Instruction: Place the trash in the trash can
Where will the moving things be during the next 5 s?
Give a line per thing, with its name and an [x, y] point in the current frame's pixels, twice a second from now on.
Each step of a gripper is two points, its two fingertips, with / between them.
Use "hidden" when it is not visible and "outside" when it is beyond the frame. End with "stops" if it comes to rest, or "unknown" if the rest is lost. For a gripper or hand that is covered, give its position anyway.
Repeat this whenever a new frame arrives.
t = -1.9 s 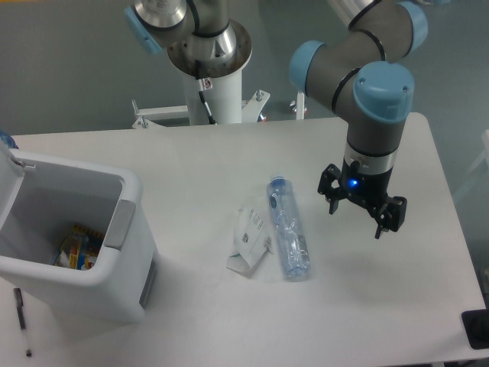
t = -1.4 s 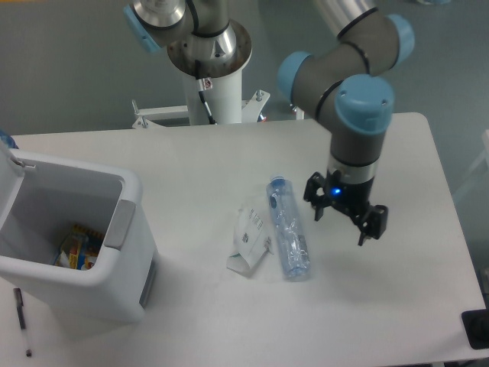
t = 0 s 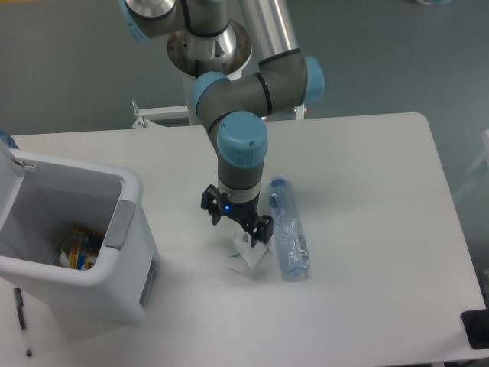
white crumpled wrapper: [249, 242] [249, 242] [252, 247] [252, 247] [254, 250] [259, 261] [262, 272] [249, 282] [202, 269] [124, 235] [64, 209]
gripper: [252, 243]/[217, 223] [239, 241]/[231, 236] [237, 238]/[237, 238] [237, 239]/[237, 239] [238, 239]/[238, 239] [253, 248]/[253, 248] [262, 255]/[262, 255] [252, 263]/[252, 263] [209, 244]/[209, 244] [120, 210]/[120, 210] [45, 177]/[45, 177]

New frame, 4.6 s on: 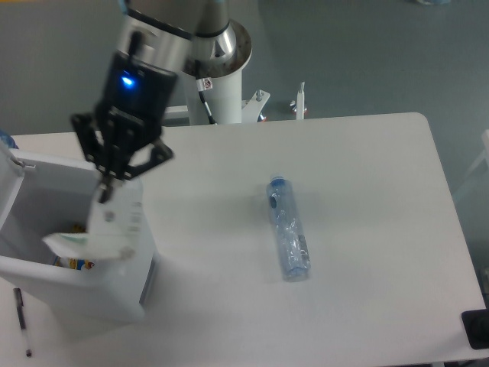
white crumpled wrapper: [105, 227] [52, 204] [86, 258] [88, 254] stops
gripper: [102, 201]/[102, 201] [37, 177]/[37, 177] [102, 199]/[45, 169] [288, 229]/[232, 220] [318, 247]/[273, 247] [327, 259]/[283, 261] [324, 261]/[281, 263] [322, 260]/[280, 262] [323, 259]/[282, 260] [318, 260]/[284, 260] [309, 261]/[290, 261]

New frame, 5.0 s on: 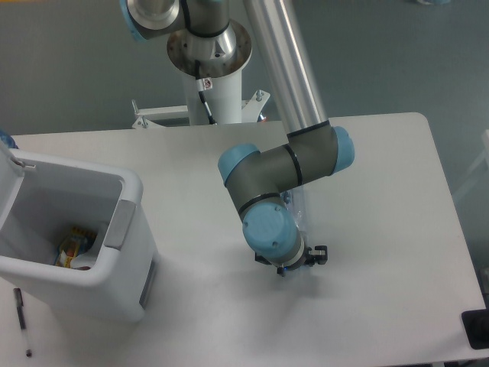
clear plastic bottle: [293, 227] [287, 239] [281, 252] [255, 252] [205, 237] [154, 226] [96, 230] [38, 234] [40, 240] [47, 245] [53, 249]
gripper: [309, 261]/[290, 261] [305, 272]/[288, 273] [311, 282]/[292, 284] [298, 290]/[275, 289] [257, 261]/[229, 255] [167, 242]/[136, 232] [93, 241]/[60, 228] [46, 260]/[15, 244] [48, 264]/[20, 249] [75, 266]/[5, 230] [127, 268]/[56, 236]

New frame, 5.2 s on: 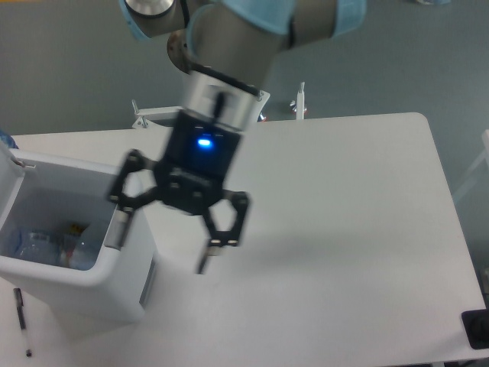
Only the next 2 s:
gripper: [197, 270]/[126, 244] [317, 274]/[254, 262] [351, 280]/[296, 273] [372, 277]/[318, 269] [406, 253]/[351, 244]

